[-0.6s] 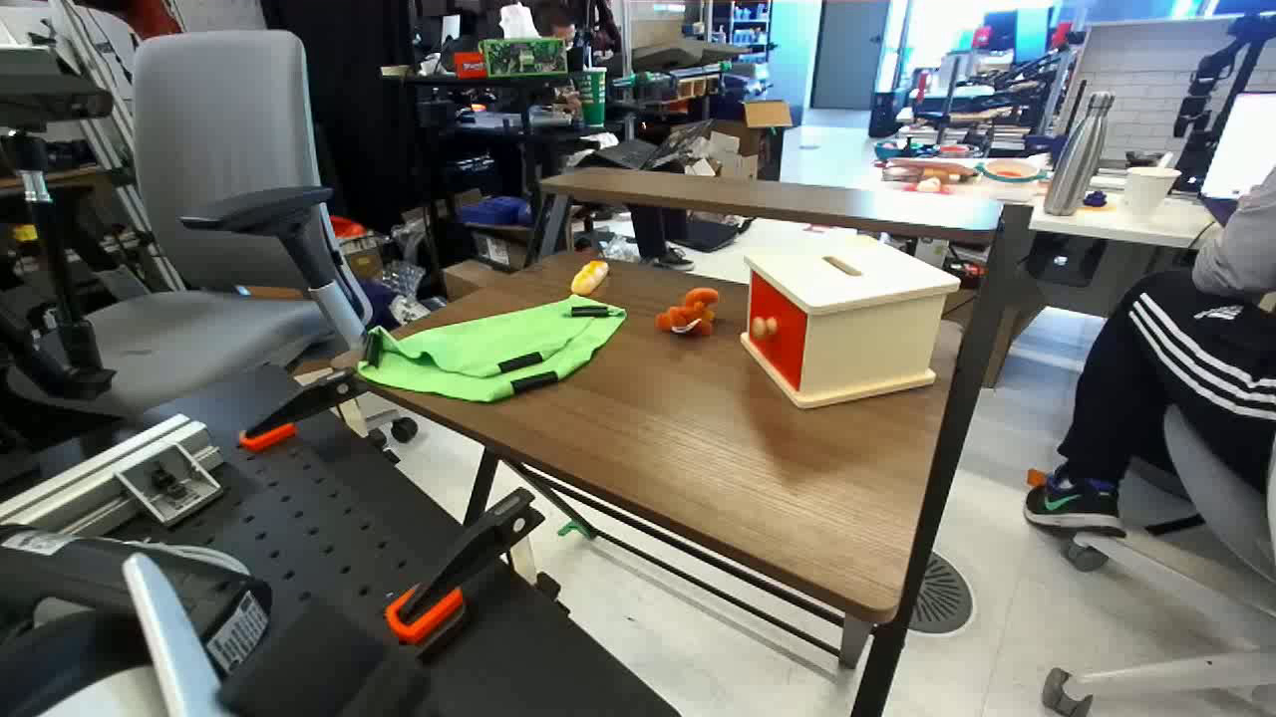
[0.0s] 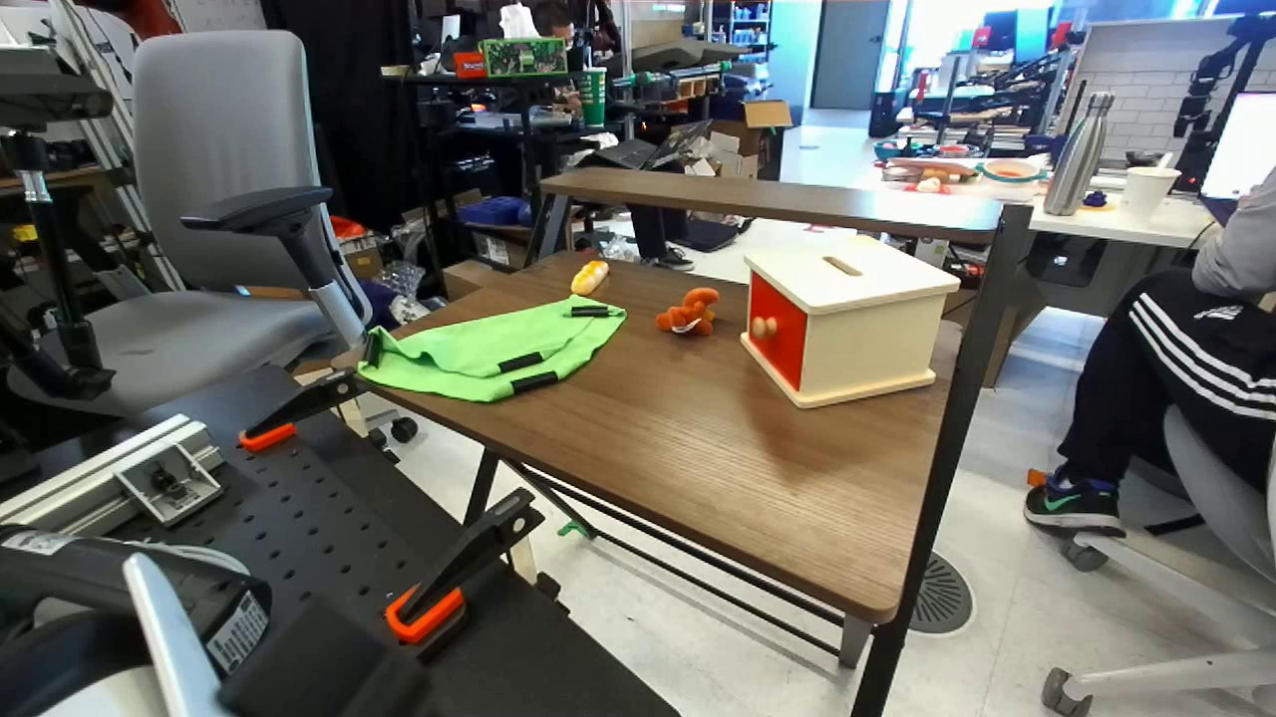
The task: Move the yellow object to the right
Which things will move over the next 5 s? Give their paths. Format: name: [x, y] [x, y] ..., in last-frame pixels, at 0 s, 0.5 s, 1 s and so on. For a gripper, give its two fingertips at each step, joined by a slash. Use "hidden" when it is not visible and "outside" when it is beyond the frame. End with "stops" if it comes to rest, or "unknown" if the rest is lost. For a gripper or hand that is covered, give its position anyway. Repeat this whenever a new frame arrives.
yellow toy hot dog: [590, 277] [590, 277] [590, 277] [590, 277] [590, 277] [590, 277] [584, 274] [575, 271] [570, 258] [570, 238] [671, 261]
gripper: outside outside [480, 118]/[403, 130] [560, 185]/[494, 191] [597, 228]/[539, 225] [611, 261]/[558, 253] [604, 285]/[564, 278] [587, 285]/[568, 282] [563, 268]/[543, 265] [574, 250]/[551, 246] [674, 275]/[649, 263]

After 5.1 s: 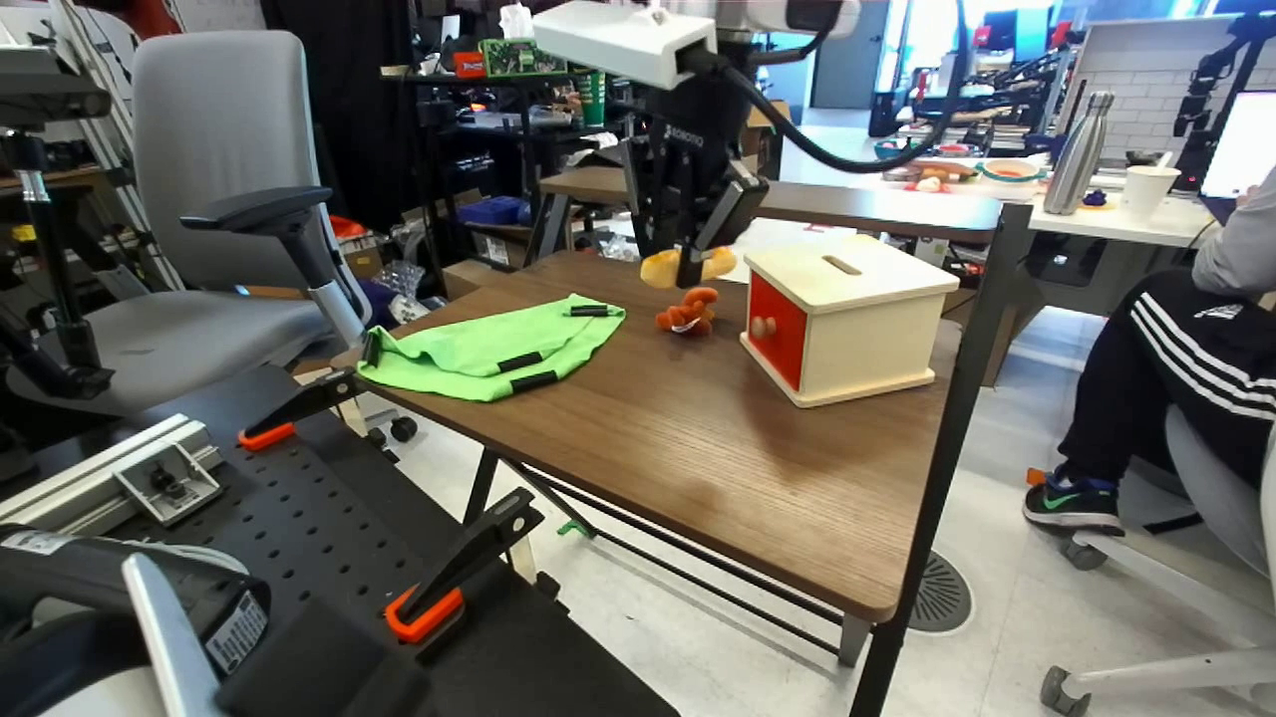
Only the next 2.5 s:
yellow toy hot dog: [686, 265] [724, 335] [763, 404] [794, 463] [797, 475] [800, 486]
gripper: [687, 287]/[663, 272] [756, 372]/[733, 343] [763, 442]/[750, 411] [777, 489]/[768, 459] [789, 509]/[772, 453] [759, 447]/[725, 379]

